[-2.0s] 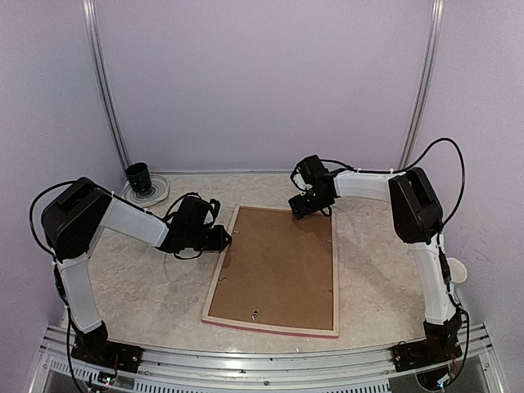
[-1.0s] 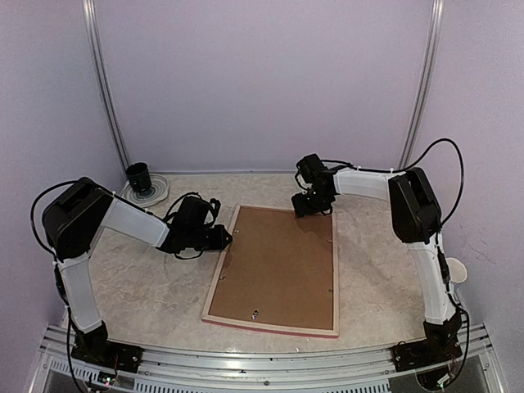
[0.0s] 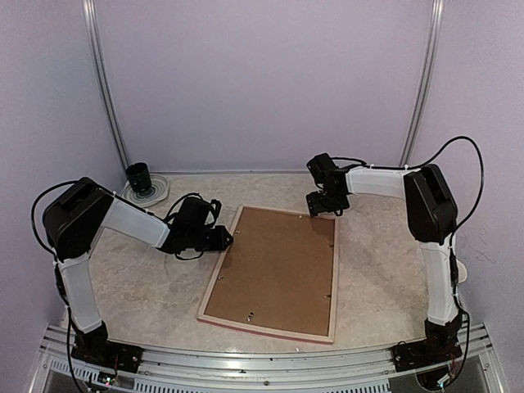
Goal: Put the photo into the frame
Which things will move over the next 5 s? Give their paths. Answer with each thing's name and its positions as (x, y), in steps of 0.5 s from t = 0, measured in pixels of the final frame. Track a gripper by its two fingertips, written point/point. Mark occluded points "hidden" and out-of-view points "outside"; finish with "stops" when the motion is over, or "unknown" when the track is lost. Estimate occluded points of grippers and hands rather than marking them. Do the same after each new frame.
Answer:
pink wooden picture frame: (277, 270) (277, 270) (277, 270) (284, 267) (289, 264) stops
robot's left gripper: (227, 241)/(232, 240) (222, 244)/(234, 244) (226, 245)/(238, 245) (242, 234)/(254, 233) (248, 223)/(260, 221) (210, 229)/(235, 224) (203, 274)/(232, 268) (202, 295)/(232, 287) (208, 296)/(237, 289) (205, 288)/(234, 281) (201, 274)/(229, 266)
robot's right gripper: (313, 210)/(335, 205) (321, 226)/(345, 220) (327, 261)/(350, 257) (324, 274)/(346, 272) (326, 273)/(348, 272) (326, 236)/(354, 236) (348, 206)/(373, 213) (351, 209)/(375, 216) (343, 213)/(364, 221) (341, 219)/(361, 227) (341, 233)/(361, 239)

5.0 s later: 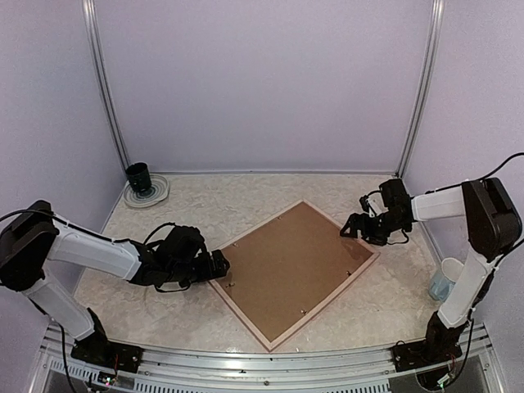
pink wooden picture frame: (290, 267) (284, 259) (282, 252) stops
robot's left gripper: (200, 273)/(229, 265) (200, 250)/(227, 241) (211, 224)/(235, 214) (211, 223)/(235, 212) (200, 230)/(227, 222) (200, 235)/(223, 229) (201, 236)/(223, 231) (205, 235)/(224, 231) (206, 236)/(222, 233) (207, 237)/(220, 234) (207, 237)/(216, 235)
robot's right gripper: (340, 233)/(361, 240) (337, 243)/(359, 247) (337, 253)/(359, 258) (334, 257)/(356, 261) (333, 254)/(356, 257) stops

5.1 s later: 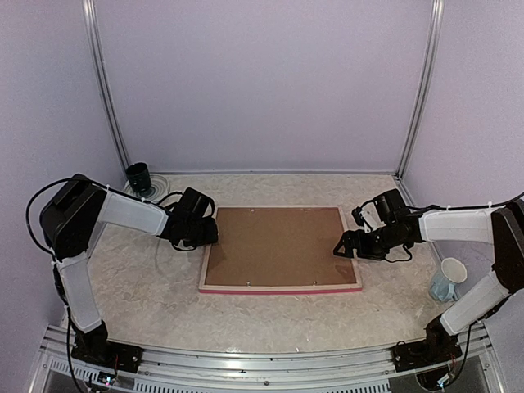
robot's right gripper: (334, 252)/(357, 255) (334, 252)/(357, 254) (334, 252)/(357, 254) (339, 255)/(359, 256) (340, 254)/(358, 255) (338, 240)/(351, 242) (344, 240)/(348, 241) stops

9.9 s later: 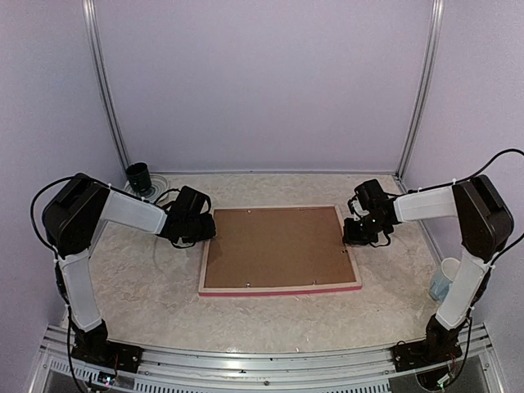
robot's left gripper: (208, 232)/(212, 231) (208, 233)/(212, 232) (207, 234)/(211, 233) (206, 234)/(211, 234) (206, 236)/(212, 236) (205, 234)/(215, 235) (208, 210)/(224, 210) (217, 215)/(245, 220) (249, 240)/(274, 264) (272, 278)/(283, 313) (278, 271)/(284, 293)
robot's right gripper: (343, 240)/(347, 241) (343, 240)/(346, 240) (343, 240)/(346, 240) (342, 240)/(345, 240) (342, 240)/(345, 240) (342, 240)/(345, 240) (341, 239)/(344, 239) (335, 241)/(354, 243) (344, 244)/(369, 246) (353, 242)/(379, 244) (354, 245)/(378, 247)

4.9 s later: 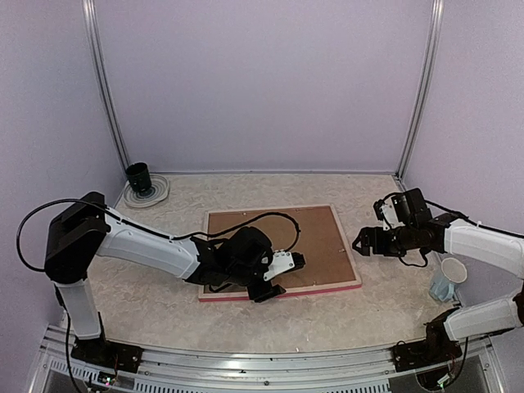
robot's left gripper: (278, 270)/(284, 293) (284, 283)/(287, 295) (288, 288)/(289, 291) (282, 276)/(283, 279) (281, 272)/(282, 276) (278, 275)/(279, 279) (282, 273)/(282, 276) (282, 271)/(283, 275) (282, 244)/(289, 275) (278, 258)/(284, 296) (267, 269)/(268, 280)
robot's right gripper: (353, 245)/(378, 247) (352, 242)/(376, 244) (353, 232)/(377, 234) (352, 231)/(373, 235) (346, 232)/(355, 248) (346, 244)/(350, 265) (345, 249)/(348, 268) (347, 254)/(347, 263) stops

